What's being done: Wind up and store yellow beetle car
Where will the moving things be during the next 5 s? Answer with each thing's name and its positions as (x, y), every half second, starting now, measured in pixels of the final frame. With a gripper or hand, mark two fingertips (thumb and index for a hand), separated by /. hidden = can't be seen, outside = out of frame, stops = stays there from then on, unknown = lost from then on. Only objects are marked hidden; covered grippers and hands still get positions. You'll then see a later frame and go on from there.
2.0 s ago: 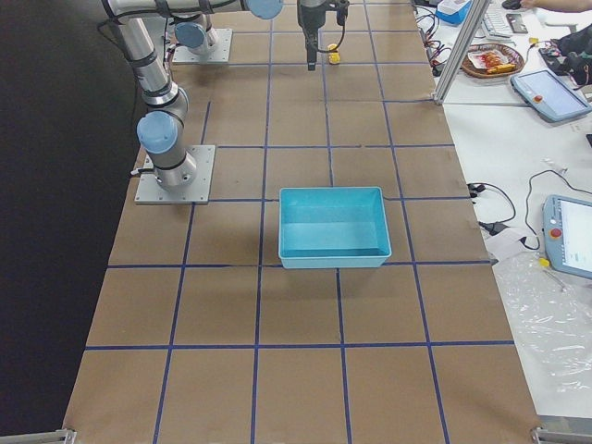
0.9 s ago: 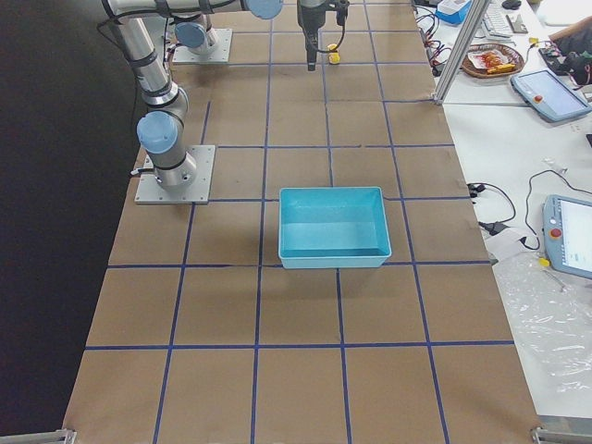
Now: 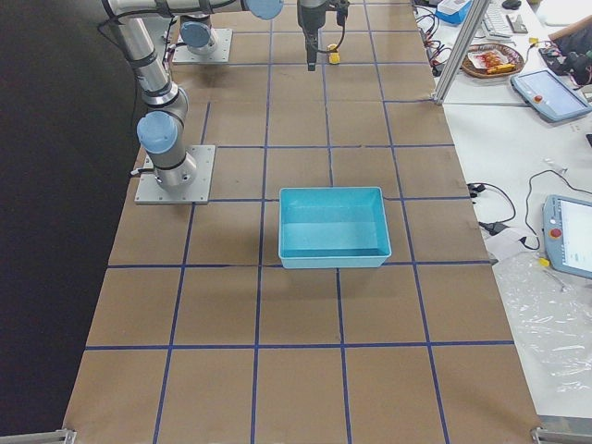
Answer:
robot's left gripper: (350, 5)/(336, 12) (349, 18)/(331, 21) (347, 22)/(329, 24) (348, 32)/(330, 34) (354, 41)/(335, 42) (349, 48)/(330, 48) (347, 53)/(329, 52) (345, 53)/(327, 52) (342, 55)/(325, 54) stops

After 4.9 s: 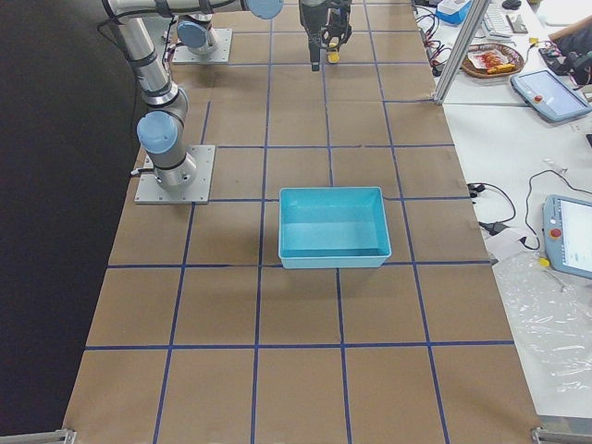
yellow toy beetle car: (333, 54) (333, 54) (333, 54) (333, 54) (333, 52) (333, 51) (333, 48) (332, 45) (332, 42) stops
robot's left gripper: (338, 56)/(329, 55) (339, 56)/(330, 55) (339, 56)/(330, 56) (338, 56)/(329, 56) (338, 56)/(329, 55) (338, 53)/(329, 52) (338, 51)/(329, 51) (338, 49)/(329, 48) (337, 46)/(329, 45) (337, 43)/(328, 43) (336, 41)/(328, 40)

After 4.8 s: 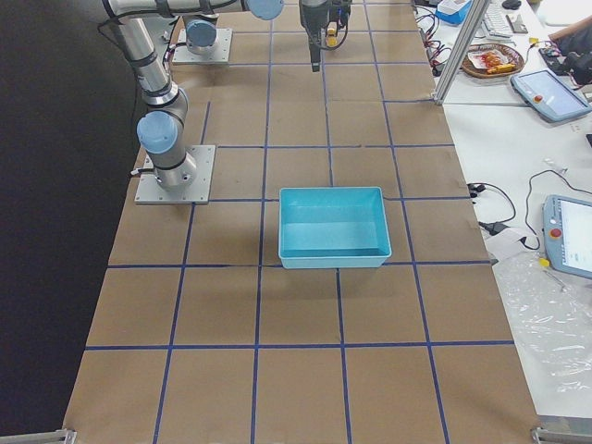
yellow toy beetle car: (331, 39) (331, 38) (331, 42) (334, 58) (339, 85) (347, 121) (356, 158) (360, 176) (361, 181) stops
robot's left gripper: (337, 42)/(328, 42) (335, 40)/(326, 39) (341, 34)/(324, 33) (345, 17)/(328, 20) (348, 4)/(335, 13) (342, 6)/(334, 17) outside/(326, 6) outside/(317, 1) outside stops
robot's right gripper: (317, 55)/(316, 73) (317, 55)/(317, 73) (317, 55)/(316, 72) (317, 55)/(316, 72) (317, 55)/(317, 72) (317, 55)/(317, 73) (317, 55)/(317, 73) (319, 55)/(318, 73) (324, 63)/(328, 80) (325, 81)/(338, 97) (323, 108)/(346, 119)

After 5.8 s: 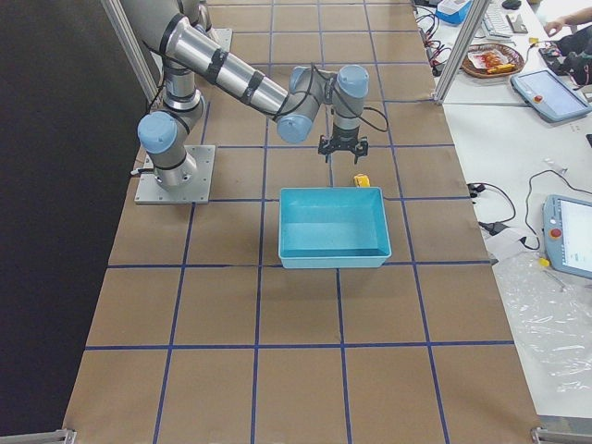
yellow toy beetle car: (363, 185) (363, 185) (363, 185) (363, 185) (363, 185) (363, 186) (364, 186) (365, 184) (367, 172) (367, 166) (362, 180)
human hand: (555, 32)/(549, 34) (580, 52)/(576, 54) (582, 41)/(577, 42) (583, 30)/(579, 30) (582, 21)/(577, 21) (568, 22)/(563, 22) (555, 22)/(549, 22) (546, 22)/(540, 22) stops
robot's right gripper: (326, 162)/(353, 164) (342, 171)/(367, 173) (345, 178)/(370, 180) (343, 183)/(368, 185) (345, 186)/(370, 186) (348, 188)/(370, 189) (351, 190)/(366, 190) (354, 188)/(367, 188) (356, 174)/(370, 174) (358, 159)/(373, 160) (353, 176)/(369, 179)

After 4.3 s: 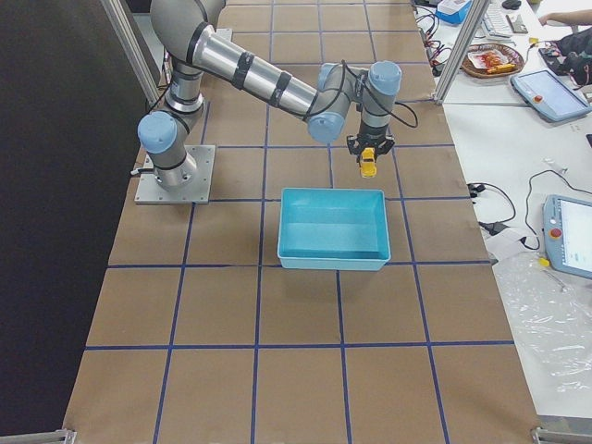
yellow toy beetle car: (368, 162) (364, 176) (352, 196) (341, 214) (339, 222) (337, 231) stops
robot's right gripper: (357, 162)/(372, 162) (357, 169)/(372, 171) (340, 193)/(356, 198) (328, 212)/(343, 217) (326, 224)/(340, 229) (324, 226)/(340, 233) (320, 215)/(346, 226) (326, 179)/(354, 189) (336, 126)/(363, 138) (337, 84)/(358, 100) (331, 49)/(343, 69)

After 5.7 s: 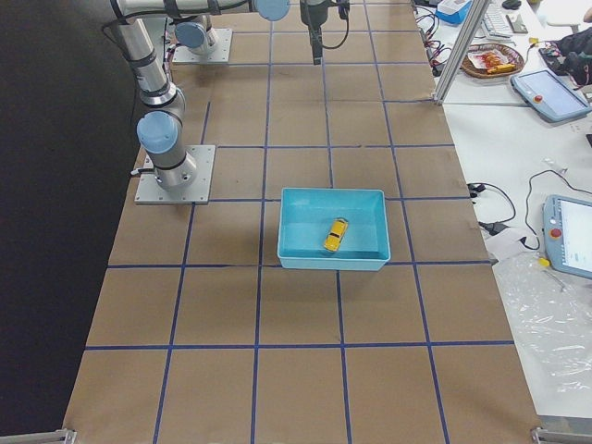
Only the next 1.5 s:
robot's right gripper: (316, 47)/(319, 66) (307, 57)/(307, 75) (308, 59)/(308, 76) (308, 62)/(308, 79)

